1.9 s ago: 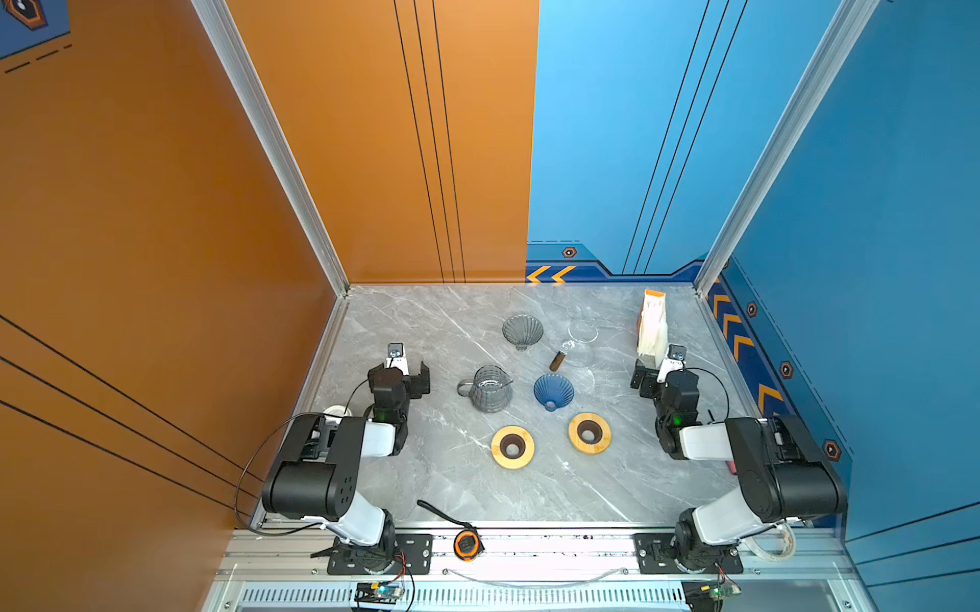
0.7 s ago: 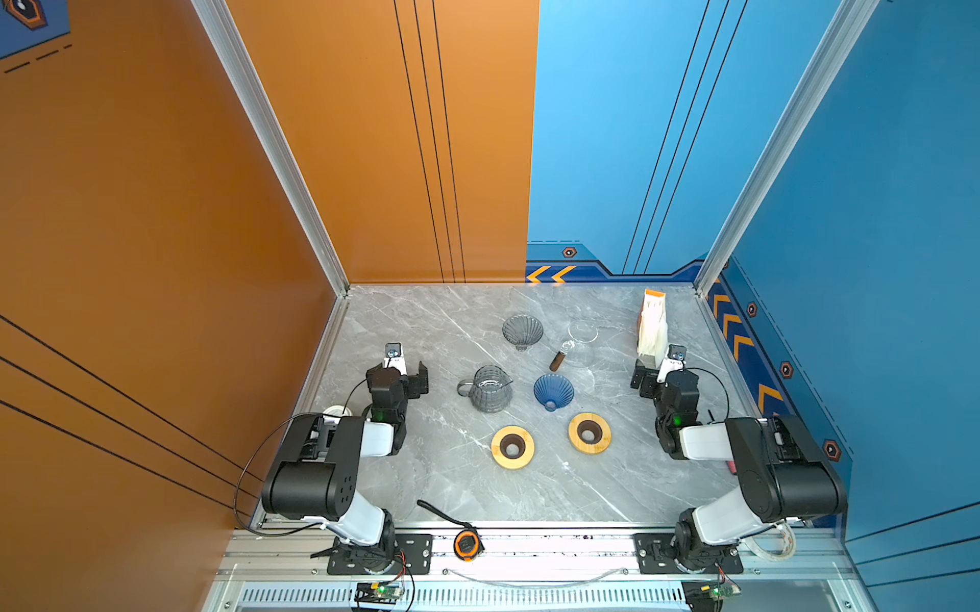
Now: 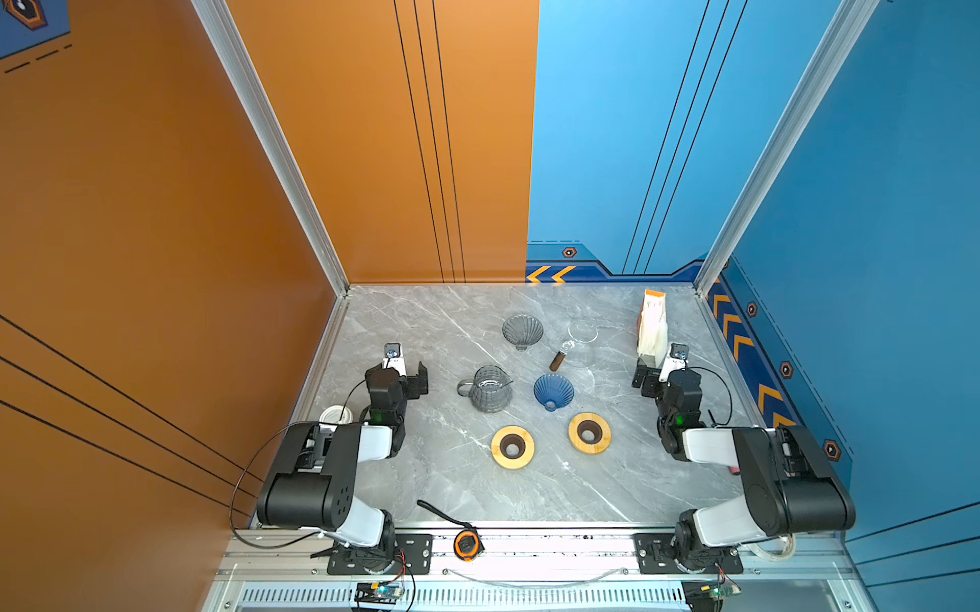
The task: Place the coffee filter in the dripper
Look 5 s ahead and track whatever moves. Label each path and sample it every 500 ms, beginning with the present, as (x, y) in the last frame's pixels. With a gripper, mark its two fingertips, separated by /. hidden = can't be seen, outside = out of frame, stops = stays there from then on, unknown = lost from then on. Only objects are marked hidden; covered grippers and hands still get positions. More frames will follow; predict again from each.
robot's left gripper: (383, 362)/(419, 360) (380, 329)/(419, 329) (400, 340)/(439, 340) (433, 381)/(469, 377) (459, 423)/(494, 416) (477, 443)/(504, 434) (494, 448)/(515, 441) (501, 449)/(518, 444) (501, 454)/(513, 450) (505, 452)/(513, 449) (510, 446)/(515, 444)
robot's right gripper: (641, 361)/(680, 367) (652, 339)/(694, 345) (640, 336)/(681, 337) (616, 356)/(652, 354) (604, 368)/(639, 363) (597, 375)/(631, 370) (594, 380)/(628, 375) stops

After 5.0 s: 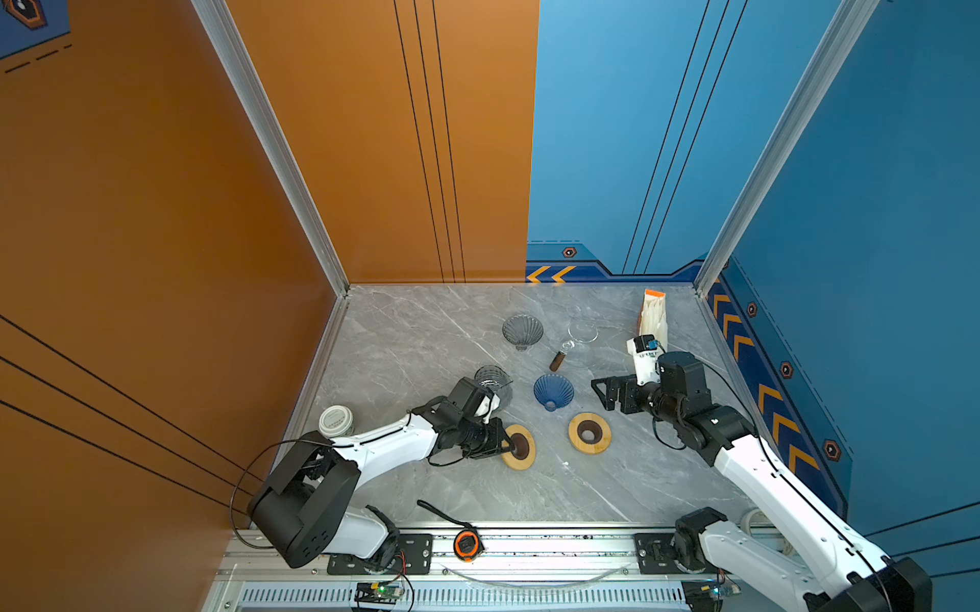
wooden ring holder: (518, 447) (518, 425) (503, 393) (483, 372) (480, 366) (486, 365) (488, 368) (494, 372) stops
robot's left gripper: (510, 446)/(515, 444) (513, 433)/(517, 433) (492, 389)/(496, 388) (470, 375)/(474, 373) (473, 368)/(477, 366) (479, 362)/(482, 360) (480, 369)/(483, 367) (479, 370)/(484, 367) (476, 372)/(482, 369) (469, 371)/(475, 367) (453, 373)/(468, 366)
robot's right gripper: (594, 383)/(629, 379) (595, 380)/(630, 376) (587, 369)/(622, 363) (577, 364)/(612, 358) (567, 362)/(601, 354) (565, 361)/(600, 353) (565, 360)/(599, 352) (565, 361)/(599, 353) (565, 361)/(599, 353) (559, 363)/(592, 354) (542, 365)/(561, 359)

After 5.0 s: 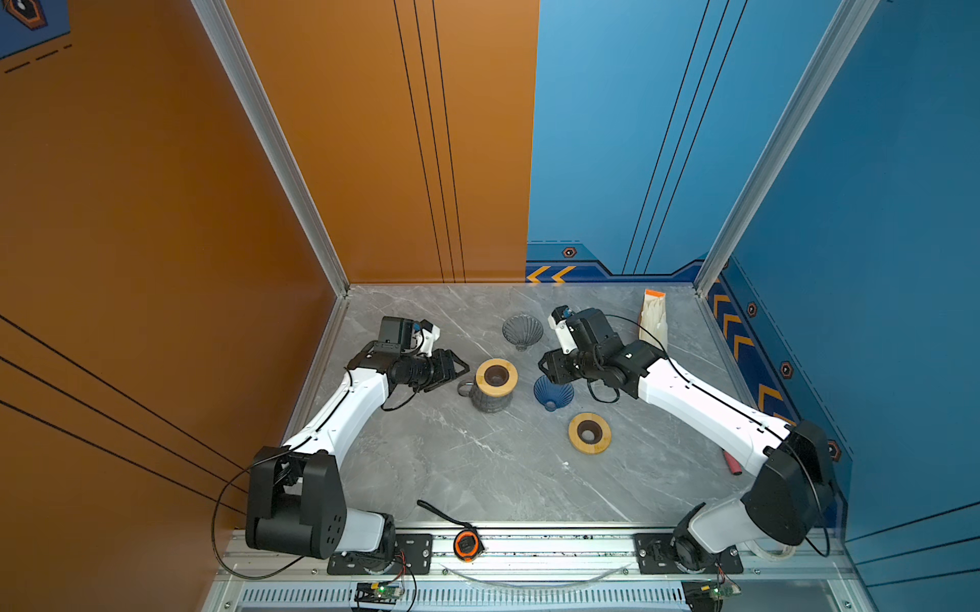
robot's left gripper: (453, 373)/(468, 366) (436, 376)/(458, 367) (431, 379)/(454, 369) (431, 379)/(453, 369) (430, 376)/(453, 367) (430, 359)/(455, 352) stops
robot's right gripper: (542, 365)/(561, 359) (528, 370)/(532, 369) (519, 378)/(522, 377) (517, 376)/(521, 375) (523, 350)/(533, 347) (537, 317)/(553, 315) (533, 326)/(550, 326) (533, 324)/(548, 324) (530, 326)/(545, 328) (530, 331)/(542, 332) (531, 331)/(539, 332)

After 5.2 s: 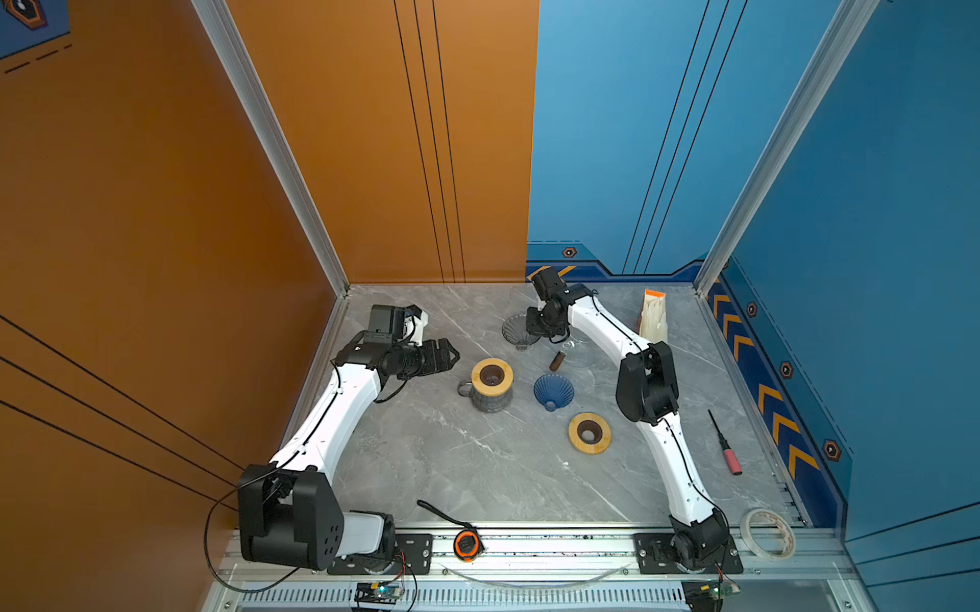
grey glass dripper: (522, 330) (519, 329) (517, 328) (515, 321) (516, 313) (512, 327) (503, 347) (491, 360) stops
robot's left gripper: (431, 360)/(459, 354) (434, 360)/(459, 354) (434, 360)/(459, 354) (435, 360)/(459, 354) (439, 360)/(463, 354) (439, 361)/(463, 356) (435, 380)/(462, 374) stops
robot's right gripper: (532, 331)/(537, 331) (531, 327)/(533, 327) (531, 327)/(532, 327) (529, 320)/(530, 320) (529, 314)/(531, 314) (529, 323)/(530, 323) (515, 350)/(516, 350) (503, 357)/(504, 357) stops

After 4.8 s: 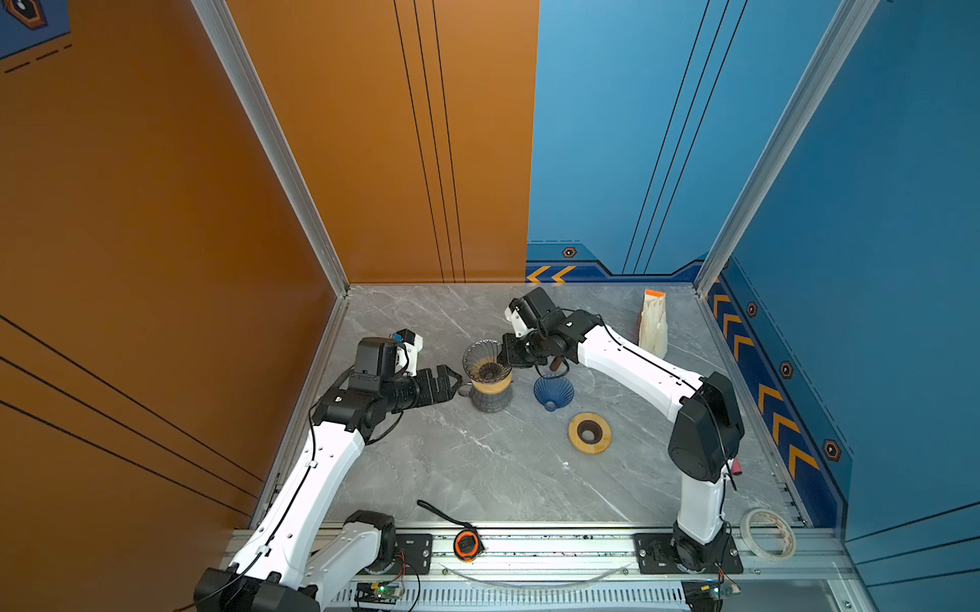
robot's left gripper: (429, 385)/(462, 378) (430, 384)/(462, 377) (430, 383)/(462, 376) (430, 382)/(462, 375) (430, 382)/(462, 375) (430, 382)/(462, 375) (430, 382)/(462, 375) (434, 368)/(466, 362) (446, 356)/(474, 353) (457, 361)/(479, 358) (462, 362)/(478, 360)
robot's right gripper: (501, 360)/(502, 360) (509, 351)/(510, 351) (508, 352)/(510, 352) (506, 353)/(508, 354) (504, 356)/(505, 356) (503, 357)/(505, 358) (504, 362)/(507, 362) (501, 361)/(511, 362) (508, 353)/(520, 353) stops

